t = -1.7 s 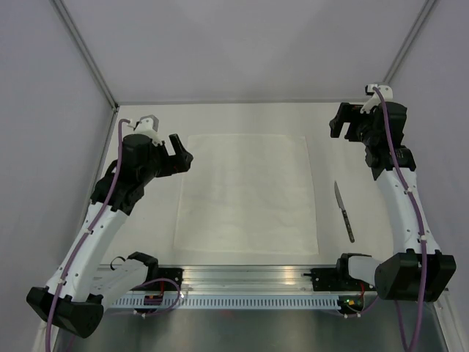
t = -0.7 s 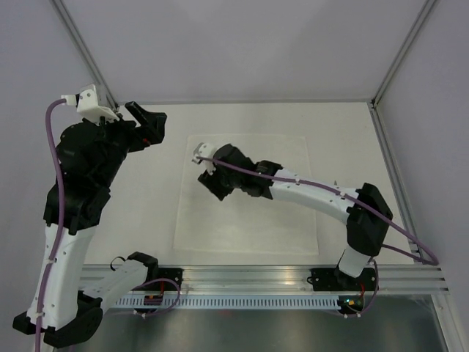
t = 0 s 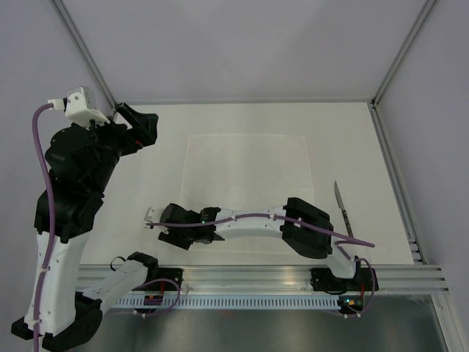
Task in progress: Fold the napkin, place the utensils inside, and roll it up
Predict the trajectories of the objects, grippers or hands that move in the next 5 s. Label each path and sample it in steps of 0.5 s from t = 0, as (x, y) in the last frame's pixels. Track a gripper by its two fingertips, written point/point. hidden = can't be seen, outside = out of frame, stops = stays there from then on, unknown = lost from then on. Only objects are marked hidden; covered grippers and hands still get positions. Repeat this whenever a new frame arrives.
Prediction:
white cloth napkin: (247, 194) (247, 194) (247, 194) (247, 194) (245, 195) (246, 194) (255, 187) (262, 182) (268, 178) (272, 175) (273, 174)
robot's left gripper: (128, 123)/(155, 115) (129, 125)/(157, 116) (133, 127)/(160, 118) (134, 130)/(161, 122) (133, 131)/(160, 122) (136, 129)/(163, 120) (152, 124)/(177, 116) (159, 119)/(183, 111) (165, 117)/(189, 109) stops
robot's right gripper: (177, 241)/(180, 232) (177, 246)/(180, 238) (175, 248)/(178, 240) (175, 245)/(175, 243) (172, 241)/(172, 241) (179, 220)/(179, 220) (230, 170)/(230, 170) (266, 151)/(266, 151) (279, 150)/(279, 150) (283, 142)/(283, 142) (263, 148)/(263, 148)

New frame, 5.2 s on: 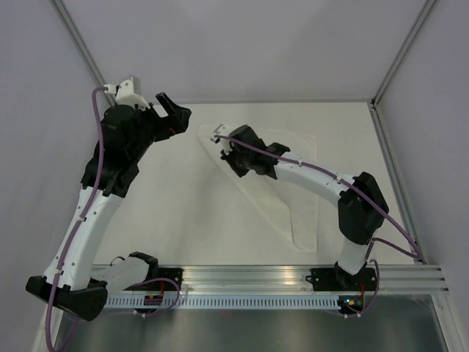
white cloth napkin: (273, 174) (259, 185) (251, 192) (251, 192) (259, 185) (263, 181) (265, 180) (266, 179) (267, 178) stops
robot's left gripper: (165, 118)/(189, 110) (158, 120)/(182, 112) (154, 122)/(179, 113) (153, 122)/(177, 113) (160, 121)/(183, 113) (162, 120)/(186, 112) (166, 119)/(189, 111) stops
robot's right gripper: (233, 167)/(233, 167) (197, 222)/(197, 222) (179, 234)/(179, 234) (180, 223)/(180, 223) (224, 156)/(224, 156) (250, 150)/(250, 150) (263, 142)/(263, 142) (267, 139)/(267, 139) (272, 137)/(272, 137) (277, 135)/(277, 135) (280, 133)/(280, 133)

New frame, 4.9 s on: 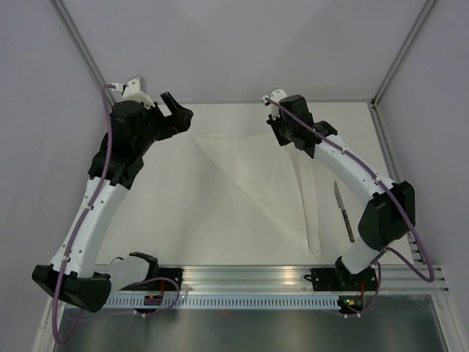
robot's right gripper: (280, 133)/(280, 133) (282, 136)/(282, 136) (285, 136)/(285, 136) (287, 130)/(287, 130) (289, 129)/(289, 129) (289, 127)/(289, 127) (291, 125)/(291, 125) (293, 124)/(293, 124) (297, 125)/(297, 125) (300, 125)/(300, 125) (302, 131)/(302, 131)

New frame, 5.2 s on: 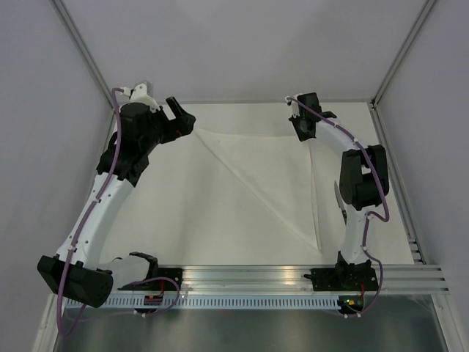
dark-handled knife: (344, 211) (344, 211) (344, 211) (344, 211) (344, 211) (343, 193) (335, 166) (281, 167) (252, 170) (248, 173) (249, 176)
robot's left gripper: (171, 125)/(193, 118) (177, 134)/(198, 127) (184, 142)/(203, 135) (186, 142)/(204, 137) (184, 142)/(203, 136) (181, 137)/(200, 130) (173, 124)/(193, 116) (168, 121)/(188, 112) (167, 125)/(187, 116) stops
robot's right gripper: (305, 136)/(305, 136) (304, 140)/(317, 134) (329, 171)/(344, 165) (339, 207)/(352, 201) (340, 220)/(349, 215) (346, 216)/(346, 216) (345, 170)/(345, 170) (277, 167)/(277, 167) (255, 175)/(255, 175) (254, 178)/(254, 178) (255, 182)/(255, 182)

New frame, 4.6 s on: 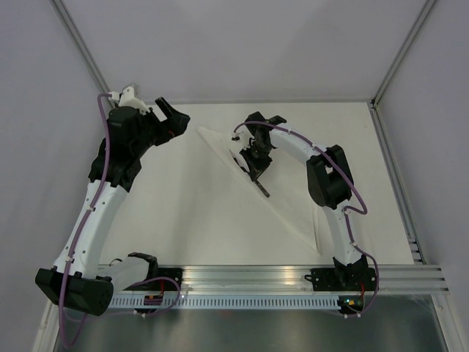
dark-handled knife: (248, 173) (250, 177) (251, 180) stops
robot's left gripper: (167, 127)/(188, 117) (167, 128)/(188, 118) (168, 128)/(188, 119) (168, 129)/(189, 119) (169, 129)/(189, 120) (170, 129)/(190, 120) (219, 142)/(239, 146) (268, 198)/(282, 216) (295, 229)/(301, 249) (305, 234)/(309, 252) (314, 239)/(316, 252)
robot's right gripper: (254, 179)/(254, 179) (255, 183)/(255, 183) (256, 185)/(256, 185) (256, 186)/(256, 186) (256, 187)/(256, 187) (252, 189)/(259, 185) (280, 146)/(289, 144) (314, 136)/(323, 137) stops

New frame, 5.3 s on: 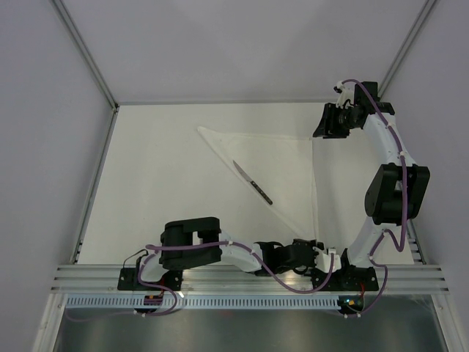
white cloth napkin: (273, 175) (273, 175) (268, 164) (265, 161) stops
robot's left gripper: (317, 242)/(317, 245) (314, 229)/(314, 229) (279, 170)/(279, 170) (254, 162)/(254, 162) (248, 165)/(248, 165) (243, 166)/(243, 166) (233, 165)/(239, 164) (199, 147)/(209, 142) (196, 138)/(206, 132) (200, 137)/(204, 134) (197, 136)/(197, 136)
robot's right gripper: (314, 135)/(323, 136) (314, 135)/(323, 136) (314, 135)/(323, 136) (310, 136)/(319, 136) (307, 136)/(316, 137) (304, 137)/(313, 138) (300, 140)/(309, 139) (296, 141)/(305, 140) (295, 142)/(303, 141) stops

